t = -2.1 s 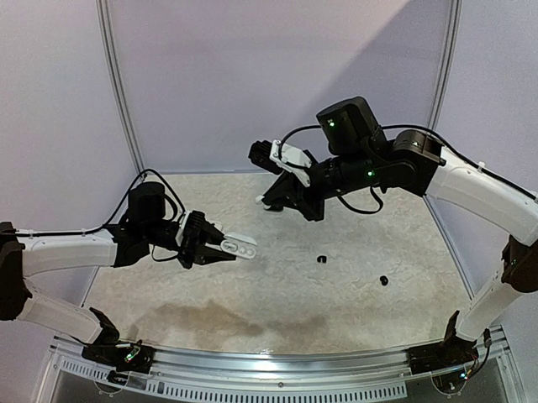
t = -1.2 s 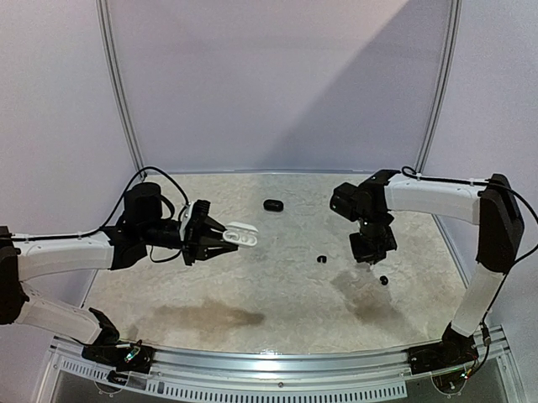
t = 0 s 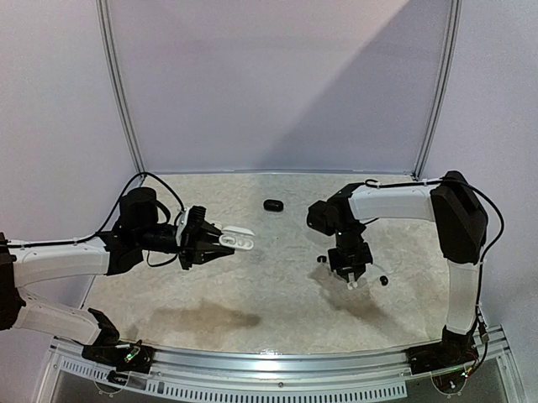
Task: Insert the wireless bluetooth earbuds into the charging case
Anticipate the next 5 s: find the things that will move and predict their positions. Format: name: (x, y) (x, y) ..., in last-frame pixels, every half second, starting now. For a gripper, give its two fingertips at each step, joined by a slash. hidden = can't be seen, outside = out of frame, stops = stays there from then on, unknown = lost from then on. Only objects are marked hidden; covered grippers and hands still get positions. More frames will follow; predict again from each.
white charging case: (237, 238) (237, 238) (236, 241) (235, 242) (235, 242) (235, 243) (235, 243) (236, 240) (236, 232) (236, 227) (235, 227)
white earbud: (352, 285) (351, 285) (351, 285) (351, 285) (351, 286) (352, 289) (354, 292) (337, 279) (286, 232) (250, 220) (239, 226)
robot's left gripper: (235, 240)/(234, 251) (234, 240)/(234, 251) (233, 242)/(232, 253) (233, 243)/(232, 254) (233, 244)/(232, 254) (233, 245)/(231, 255) (233, 245)/(231, 256) (233, 245)/(231, 256) (233, 238)/(233, 248) (233, 229)/(233, 239) (233, 229)/(233, 239)
robot's right gripper: (349, 281)/(355, 279) (342, 271)/(349, 269) (337, 267)/(338, 262) (345, 276)/(343, 268) (349, 284)/(347, 278) (350, 287)/(349, 284) (357, 296)/(355, 292) (356, 291)/(355, 290) (304, 216)/(304, 215) (247, 219)/(247, 218) (242, 227)/(242, 226)

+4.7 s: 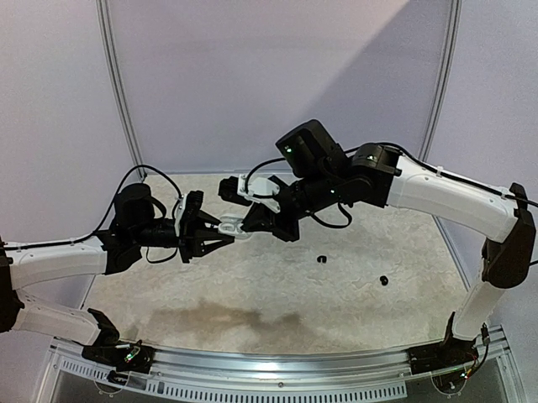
robot's right gripper: (243, 230)/(243, 228) (242, 229)/(242, 228) (243, 232)/(243, 228) (244, 232)/(244, 226) (242, 229)/(242, 220) (243, 232)/(244, 219) (240, 230)/(241, 213) (241, 220)/(241, 214) (242, 218)/(242, 218) (241, 218)/(241, 216) (240, 218)/(241, 212)

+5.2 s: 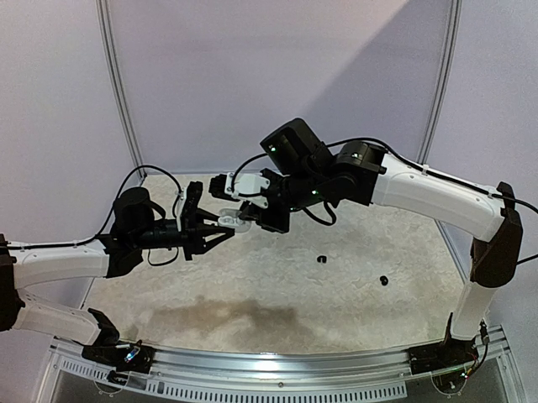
white charging case: (235, 221) (235, 221) (235, 221) (235, 224) (235, 225) (235, 225) (235, 225) (235, 225) (235, 238) (235, 255) (237, 267)
robot's left gripper: (232, 223)/(233, 231) (232, 224)/(233, 232) (232, 224)/(233, 232) (233, 227)/(234, 236) (233, 228)/(234, 236) (233, 228)/(234, 236) (233, 228)/(234, 236) (231, 223)/(233, 232) (233, 243)/(231, 254) (234, 259)/(230, 270) (237, 264)/(233, 276)
robot's right gripper: (241, 219)/(242, 213) (242, 222)/(243, 217) (242, 223)/(242, 222) (242, 220)/(243, 219) (241, 225)/(241, 224) (241, 228)/(241, 223) (241, 225)/(241, 224) (245, 201)/(245, 199) (337, 187)/(338, 187) (343, 214)/(344, 214) (348, 217)/(348, 217)

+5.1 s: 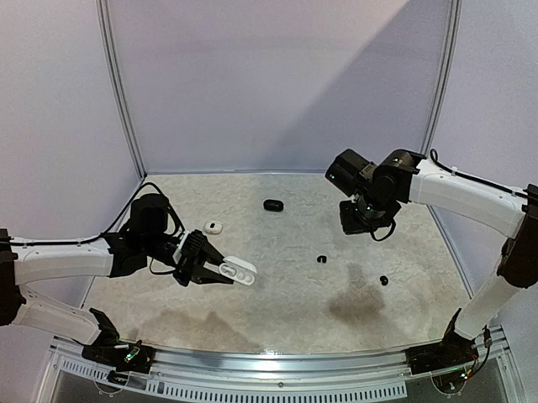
white charging case: (238, 270) (233, 285) (231, 291) stops
robot's left gripper: (237, 270)/(233, 281) (235, 284)/(230, 295) (231, 289)/(226, 301) stops
robot's right gripper: (356, 226)/(357, 226) (369, 287)/(370, 287) (361, 304)/(364, 304) (344, 302)/(353, 301) (342, 287)/(350, 285) (362, 294)/(364, 293) (360, 298)/(362, 297) (362, 304)/(364, 303) (365, 308)/(370, 306) (350, 301)/(355, 291) (357, 306)/(357, 295)

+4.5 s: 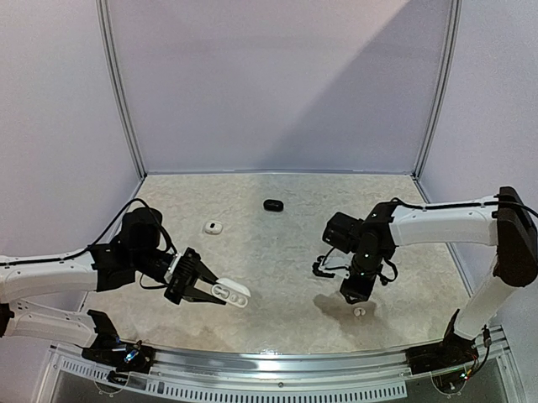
white charging case: (231, 293) (231, 293) (231, 292) (231, 292) (232, 290) (236, 276) (239, 260) (239, 256) (239, 259) stops
white earbud: (359, 311) (359, 312) (360, 313) (361, 314) (358, 310) (335, 251) (278, 195) (236, 253) hidden hidden hidden
robot's left gripper: (231, 291)/(225, 302) (230, 292)/(225, 303) (230, 291)/(225, 302) (230, 291)/(225, 303) (230, 291)/(225, 303) (236, 275)/(232, 286) (238, 259)/(236, 270) stops
robot's right gripper: (350, 302)/(354, 291) (356, 305)/(356, 295) (358, 309)/(357, 299) (361, 314)/(360, 305) (359, 314)/(359, 314) (335, 230)/(336, 230) (258, 210)/(258, 209) (246, 256)/(246, 256) (252, 261)/(253, 260) stops

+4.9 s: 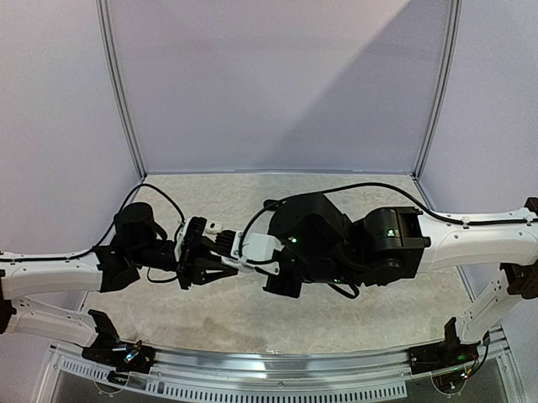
white charging case: (240, 260) (240, 260) (238, 252) (234, 233) (230, 225) (225, 222) (222, 214) (205, 218) (182, 229) stops
robot's left gripper: (239, 260)/(237, 271) (239, 260)/(237, 271) (238, 254)/(238, 265) (228, 219)/(229, 228) (226, 217)/(227, 226) (220, 214)/(223, 225) (238, 235)/(242, 239) (189, 211)/(194, 207) (178, 231)/(184, 223) (159, 228)/(178, 213) (227, 156)/(238, 173)
robot's right gripper: (250, 262)/(250, 262) (249, 265)/(251, 257) (257, 266)/(263, 248) (282, 214)/(297, 198) (236, 204)/(252, 195) (262, 235)/(278, 230) (342, 204)/(362, 205) (297, 182)/(319, 174) (273, 206)/(288, 193) (266, 197)/(283, 186) (284, 187)/(303, 194)

